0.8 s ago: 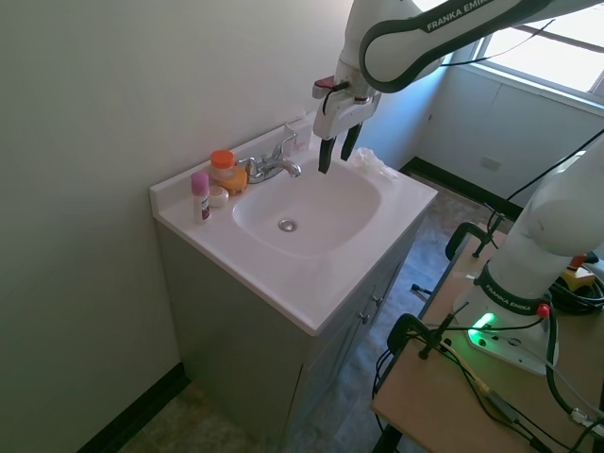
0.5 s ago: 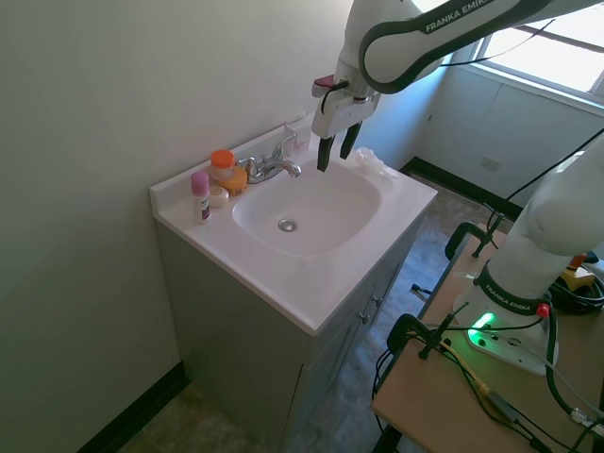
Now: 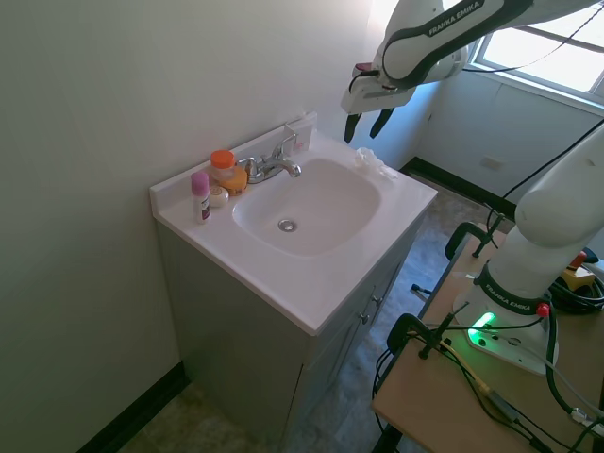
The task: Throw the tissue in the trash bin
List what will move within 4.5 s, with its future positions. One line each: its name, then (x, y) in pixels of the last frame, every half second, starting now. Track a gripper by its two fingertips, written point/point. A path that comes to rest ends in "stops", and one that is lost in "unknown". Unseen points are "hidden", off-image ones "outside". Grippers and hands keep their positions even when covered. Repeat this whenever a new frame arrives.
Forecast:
crumpled white tissue: (374, 164) (374, 164) (374, 164) (374, 164) (374, 153) (381, 133) (394, 131) (386, 145) hidden hidden
gripper: (373, 134)/(350, 139) (385, 156)/(361, 160) (380, 158)/(357, 162) (375, 160)/(361, 162) (370, 157)/(366, 157) (387, 116)/(387, 116) (392, 132)/(392, 132) (386, 146)/(386, 146) (386, 145)/(381, 145) (394, 117)/(378, 114)

